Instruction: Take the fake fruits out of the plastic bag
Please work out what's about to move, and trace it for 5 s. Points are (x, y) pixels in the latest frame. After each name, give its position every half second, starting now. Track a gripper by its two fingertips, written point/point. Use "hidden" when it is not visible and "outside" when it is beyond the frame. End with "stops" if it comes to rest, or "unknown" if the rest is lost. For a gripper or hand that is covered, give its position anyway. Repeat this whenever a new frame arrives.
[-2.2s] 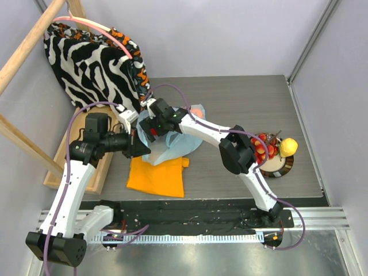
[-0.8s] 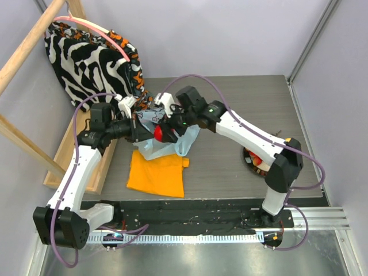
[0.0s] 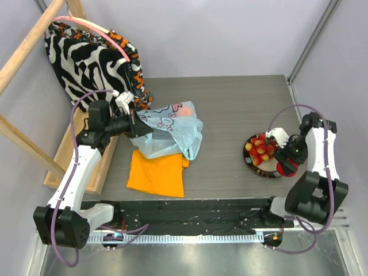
light blue plastic bag: (170, 131) (170, 131) (169, 131) (169, 131) (168, 131) (170, 130) (185, 124) (194, 136) (190, 137) (186, 134) (185, 133)
red apple: (287, 167) (286, 163) (281, 161) (280, 161) (279, 162) (279, 162) (279, 162) (279, 162) (279, 162) hidden (279, 162)
orange fruit: (184, 112) (184, 112) (184, 112) (184, 112) (184, 112) hidden (187, 114) hidden hidden (199, 122) hidden
dark purple grape bunch: hidden hidden hidden hidden hidden (161, 122) (169, 121) (179, 128) hidden (181, 127) (181, 127)
robot's left gripper: (153, 129)/(153, 129) (153, 130)/(153, 130) (154, 130)/(154, 130) (155, 131)/(155, 131) (155, 129)/(155, 129) (155, 120)/(155, 120) (156, 118)/(156, 118) (164, 129)/(164, 129) (165, 121)/(165, 121) (167, 114)/(167, 114) (167, 109)/(167, 109)
robot's right gripper: (285, 173)/(292, 163) (284, 167)/(293, 159) (282, 166)/(296, 157) (282, 145)/(298, 132) (182, 128)/(184, 123) (166, 125)/(169, 122) (218, 118)/(220, 117) (218, 130)/(221, 129) (197, 130)/(199, 129) (196, 123)/(198, 121) (196, 129)/(197, 128)

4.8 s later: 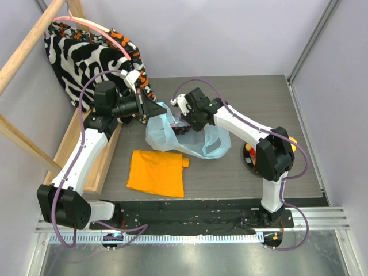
light blue plastic bag: (186, 133) (183, 132) (180, 131) (179, 131) (179, 130) (181, 130) (183, 130) stops
robot's right gripper: (195, 128)/(195, 127) (196, 132)/(203, 121) (194, 128)/(199, 117) (193, 124)/(197, 115) (197, 118)/(199, 114) (199, 124)/(201, 118) (193, 132)/(195, 126) (251, 137)/(254, 130) (269, 177)/(269, 170) (266, 174)/(265, 168) (267, 173)/(266, 167)

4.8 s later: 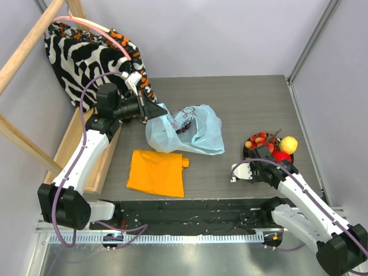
light blue plastic bag: (185, 130) (185, 130) (185, 130) (187, 134) (185, 136) (178, 137) (172, 129) (173, 132) (175, 135) (184, 125) (188, 121)
dark purple grape bunch: (183, 125) (183, 125) (183, 125) hidden hidden (174, 126) hidden (162, 121) (171, 122) (218, 108) (252, 118)
robot's left gripper: (167, 111)/(167, 111) (167, 111)/(167, 111) (167, 110)/(167, 110) (166, 124)/(166, 124) (156, 127)/(156, 127) (150, 128)/(150, 128) (152, 135)/(152, 135) (151, 134)/(151, 134) (152, 127)/(152, 127) (152, 115)/(152, 115) (154, 111)/(154, 111)
robot's right gripper: (266, 173)/(265, 167) (267, 173)/(266, 167) (271, 173)/(269, 160) (245, 121)/(249, 108) (181, 140)/(181, 139) (171, 132)/(181, 124) (163, 121)/(169, 118) (163, 125)/(163, 125) (168, 115)/(168, 115) (224, 96)/(224, 96) (263, 108)/(263, 108)

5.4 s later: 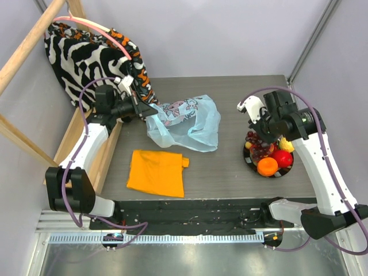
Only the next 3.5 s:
dark purple grape bunch: (259, 146) (264, 149) (275, 148) (279, 147) (275, 146) (273, 143) stops
robot's left gripper: (157, 111)/(157, 111) (157, 111)/(157, 111) (158, 111)/(158, 111) (158, 111)/(158, 111) (158, 111)/(158, 111) (158, 112)/(158, 112) (154, 113)/(162, 111) (146, 98)/(159, 104)
robot's right gripper: (263, 137)/(263, 137) (272, 142)/(272, 142) (288, 140)/(288, 140) (286, 138)/(286, 138) (281, 137)/(284, 134) (276, 141)/(282, 135) (270, 124)/(290, 112) (263, 98)/(286, 96)

